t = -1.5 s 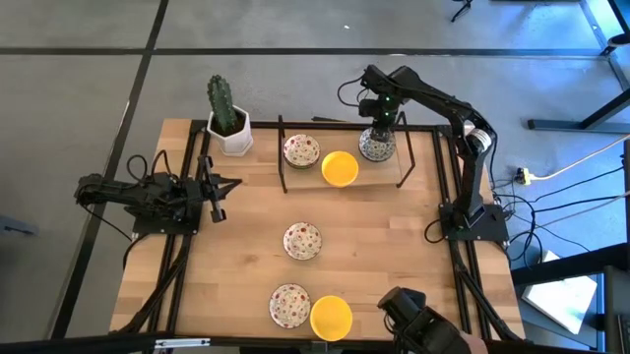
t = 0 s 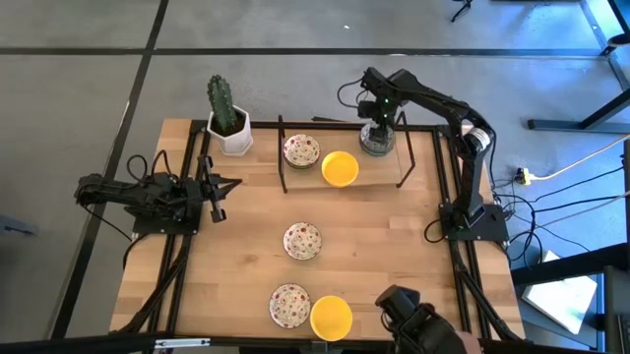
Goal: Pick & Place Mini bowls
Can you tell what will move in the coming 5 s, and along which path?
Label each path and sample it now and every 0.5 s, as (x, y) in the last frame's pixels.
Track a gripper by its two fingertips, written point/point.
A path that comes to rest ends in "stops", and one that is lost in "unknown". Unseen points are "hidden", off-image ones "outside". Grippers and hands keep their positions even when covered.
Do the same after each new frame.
robot's right gripper: (371, 137)/(374, 124) (372, 140)/(375, 127) (374, 122)/(380, 107) (373, 131)/(374, 130) (370, 130)/(370, 130) (375, 140)/(376, 140) (370, 143)/(370, 143) (372, 139)/(372, 138) (430, 183)/(430, 183) (418, 201)/(418, 200) (405, 204)/(405, 204)

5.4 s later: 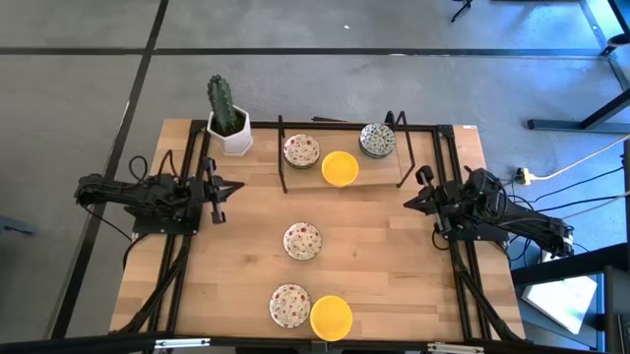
green bowl with floral interior: (302, 241) (302, 241) (302, 241) (302, 241) (302, 241) (302, 241) (302, 241) (302, 241) (296, 240) (282, 237) (269, 226)
robot's left gripper: (244, 184)/(244, 184) (247, 203)/(247, 203) (256, 213)/(256, 213) (282, 226)/(282, 227) (318, 230)/(316, 235) (314, 223)/(309, 236) (312, 220)/(308, 233) (309, 224)/(305, 235) (306, 227)/(306, 227) (291, 219)/(291, 219) (268, 212)/(268, 213)

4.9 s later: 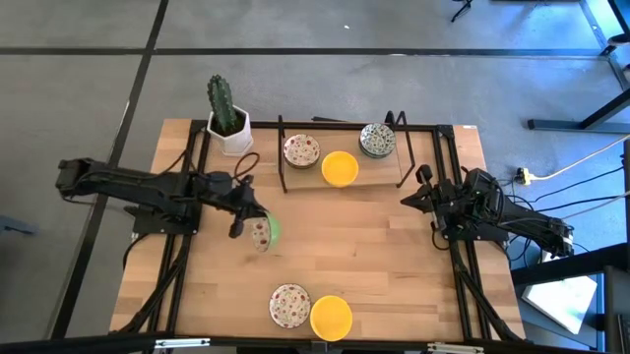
green bowl with floral interior: (266, 231) (281, 203) (296, 161) (303, 147) (304, 149) (304, 149) (302, 149) (300, 147) stops
robot's left gripper: (270, 215)/(270, 215) (276, 191)/(276, 192) (289, 125)/(289, 125) (301, 138)/(302, 139) (302, 134)/(302, 135) (300, 138)/(300, 139) (298, 137)/(300, 141) (298, 134)/(299, 144) (302, 130)/(302, 142) (305, 114)/(306, 126) (302, 126)/(302, 132)

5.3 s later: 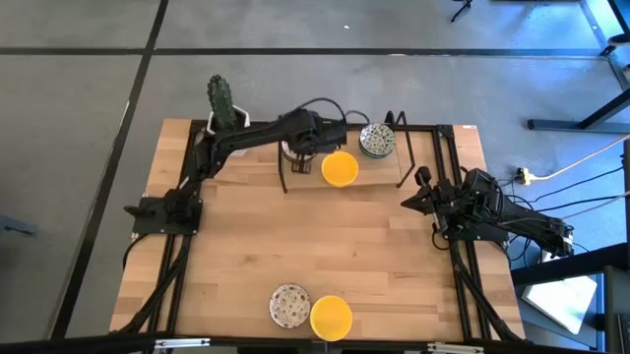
robot's left gripper: (304, 143)/(304, 143) (295, 158)/(295, 158) (301, 145)/(301, 145) (297, 123)/(297, 123) (294, 127)/(294, 127) (297, 118)/(297, 118) (271, 178)/(271, 178) (248, 195)/(247, 195) (246, 200)/(246, 200) stops

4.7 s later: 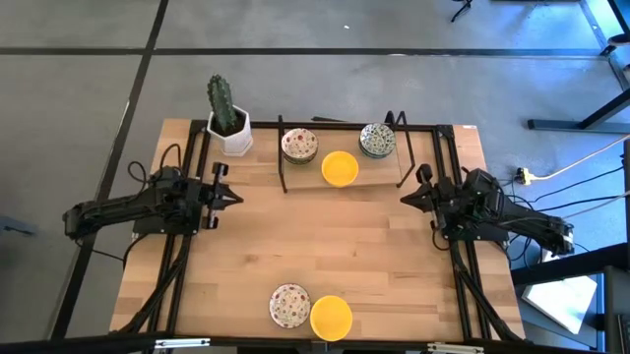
yellow bowl: (331, 318) (331, 318) (331, 318) (331, 318) (331, 318) (331, 318) (331, 318) (342, 317) (358, 291) (378, 247) (391, 227)
robot's right gripper: (401, 200)/(401, 199) (396, 213)/(395, 213) (362, 243)/(361, 242) (335, 278)/(332, 271) (334, 309)/(324, 290) (332, 313)/(323, 296) (333, 315)/(324, 298) (334, 308)/(330, 302) (332, 297)/(332, 297) (372, 221)/(372, 220) (396, 205)/(396, 205)

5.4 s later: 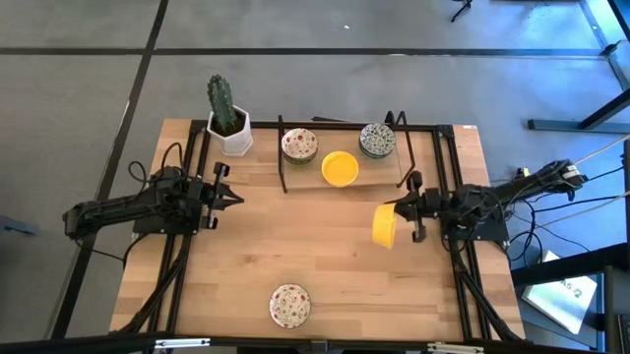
yellow bowl: (385, 225) (375, 208) (347, 177) (338, 159) (338, 166) (338, 169) stops
robot's right gripper: (387, 205)/(387, 205) (386, 193)/(386, 193) (344, 148)/(344, 148) (340, 138)/(340, 138) (340, 149)/(340, 149) (339, 153)/(339, 152) (340, 155)/(340, 153) (340, 154)/(343, 145) (337, 142)/(339, 132) (393, 180)/(393, 180) (394, 220)/(394, 220)

